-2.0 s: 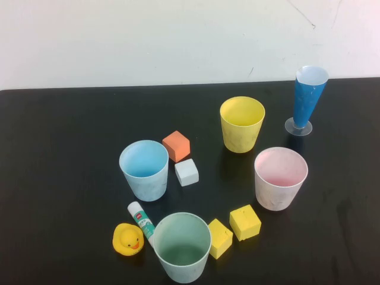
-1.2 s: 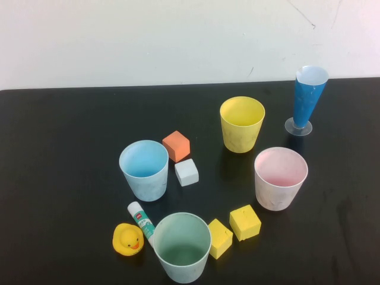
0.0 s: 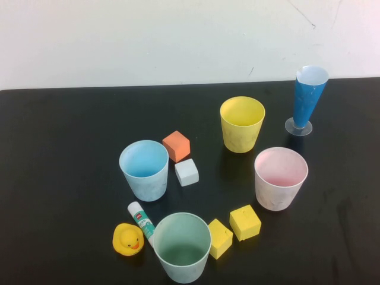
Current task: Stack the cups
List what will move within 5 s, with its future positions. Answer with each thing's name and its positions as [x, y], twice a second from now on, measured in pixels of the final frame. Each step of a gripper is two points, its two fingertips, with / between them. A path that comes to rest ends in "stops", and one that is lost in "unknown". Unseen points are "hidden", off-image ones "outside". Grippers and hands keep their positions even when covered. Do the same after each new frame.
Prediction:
light blue cup: [144, 170] [144, 170] [144, 170] [144, 170] [143, 170] [142, 169] [141, 169] [142, 154] [173, 188] [175, 221] [178, 231]
robot's left gripper: outside outside outside outside [79, 140]/[79, 140] [134, 126]/[144, 130] [128, 147]/[152, 156] [140, 147]/[141, 148] [169, 174]/[170, 175] [169, 204]/[170, 205] [172, 199]/[184, 210]

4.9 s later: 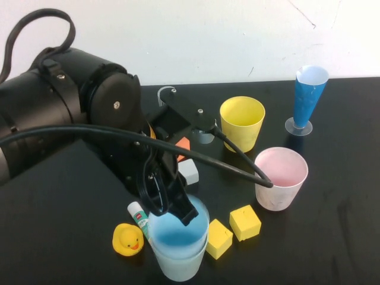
light blue cup: [178, 229] [177, 242] stops
pink cup: [280, 178] [280, 178] [280, 178] [275, 175] [271, 171] [263, 141] [252, 85] [243, 91] [233, 96] [223, 111] [207, 158]
yellow cup: [242, 124] [242, 124] [242, 124] [242, 124] [242, 124] [242, 124] [240, 123] [233, 118] [226, 113] [218, 118] [203, 168]
robot's left gripper: [172, 202]/[179, 208] [179, 166]/[183, 170] [81, 54]/[81, 55] [46, 180]/[47, 180] [50, 211]/[51, 211] [48, 242]/[49, 242] [42, 227]/[43, 227] [50, 221]/[50, 221] [98, 203]/[99, 203] [99, 203]/[99, 203] [89, 216]/[89, 216]
robot's right gripper: outside outside [356, 151]/[356, 151] [295, 141]/[296, 136] [283, 177]/[288, 162] [258, 105]/[259, 104] [256, 82]/[257, 81] [245, 94]/[252, 84] [240, 114]/[248, 103] [217, 81]/[218, 79] [187, 127]/[188, 124]

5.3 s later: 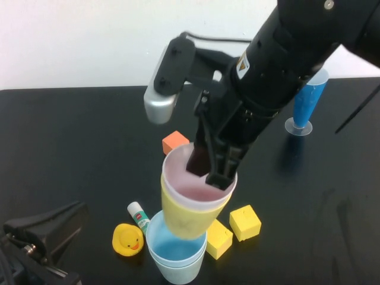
pink cup: [197, 187] [182, 217] [175, 231] stops
yellow cup: [195, 197] [182, 225] [176, 237] stops
robot's left gripper: [87, 214]/[87, 214] [87, 214]/[87, 214] [59, 190]/[59, 190] [21, 166]/[21, 166] [75, 210]/[75, 210] [85, 235]/[85, 236] [74, 242]/[74, 242] [5, 248]/[5, 249] outside stops
robot's right gripper: [192, 169]/[193, 166] [179, 197]/[180, 191] [169, 134]/[173, 118] outside outside outside outside outside outside outside outside

